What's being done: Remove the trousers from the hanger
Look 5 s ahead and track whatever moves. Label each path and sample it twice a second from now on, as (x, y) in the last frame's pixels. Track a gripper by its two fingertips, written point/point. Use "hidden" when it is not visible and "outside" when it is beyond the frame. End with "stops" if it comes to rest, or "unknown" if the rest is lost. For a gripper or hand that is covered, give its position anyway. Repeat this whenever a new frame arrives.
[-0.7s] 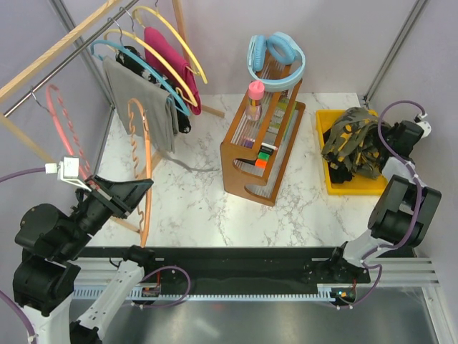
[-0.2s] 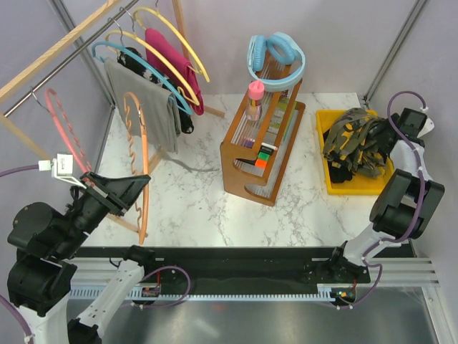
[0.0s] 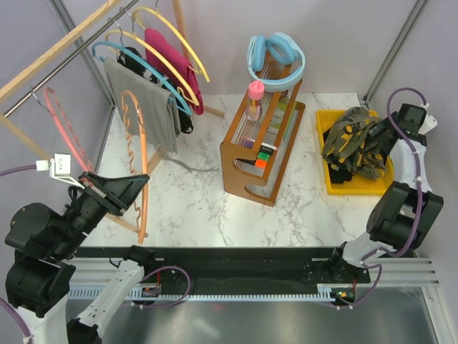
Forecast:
orange hanger: (136, 163) (122, 151) (109, 134) (99, 115) (94, 110) (93, 114) (96, 117) (100, 121) (99, 122) (98, 120) (95, 119)
robot's left gripper: (147, 174)/(147, 174) (135, 158)/(135, 158) (123, 131)/(123, 131) (115, 104)/(115, 104) (117, 100)/(117, 100) (114, 103)/(114, 103) (108, 116)/(112, 107) (125, 126)/(132, 111) (140, 145)/(145, 134) (128, 151)/(134, 145) (158, 174)/(165, 177)
robot's right gripper: (376, 137)/(393, 156) (390, 127)/(413, 148) (342, 106)/(371, 119) (313, 109)/(341, 115) (313, 109)/(342, 115) (312, 110)/(341, 114) (306, 119)/(333, 123) (306, 127)/(331, 132) (306, 135)/(331, 139) (304, 140)/(329, 144) (294, 176)/(316, 181)

